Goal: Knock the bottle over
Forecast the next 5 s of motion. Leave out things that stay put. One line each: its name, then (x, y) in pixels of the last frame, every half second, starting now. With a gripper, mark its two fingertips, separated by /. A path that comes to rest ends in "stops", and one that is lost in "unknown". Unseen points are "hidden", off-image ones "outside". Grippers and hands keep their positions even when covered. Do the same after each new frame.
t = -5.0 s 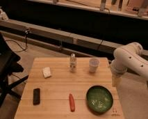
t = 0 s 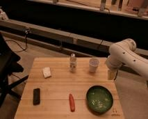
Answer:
robot's right gripper: (109, 77)/(106, 66) (99, 63)/(98, 62) (98, 60)/(97, 59) (96, 58)/(96, 57) (96, 59)/(95, 58) (96, 57)/(95, 56) (95, 56)/(95, 55) (94, 56)/(94, 55) (94, 55)/(94, 54) (93, 55)/(93, 54) (92, 54)/(92, 53)

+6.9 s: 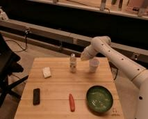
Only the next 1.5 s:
small clear bottle with white cap: (73, 63) (73, 63) (73, 63) (65, 63)
robot's right gripper: (83, 61)/(83, 60) (80, 61)/(79, 60) (78, 62)/(78, 61) (78, 62)/(78, 61)

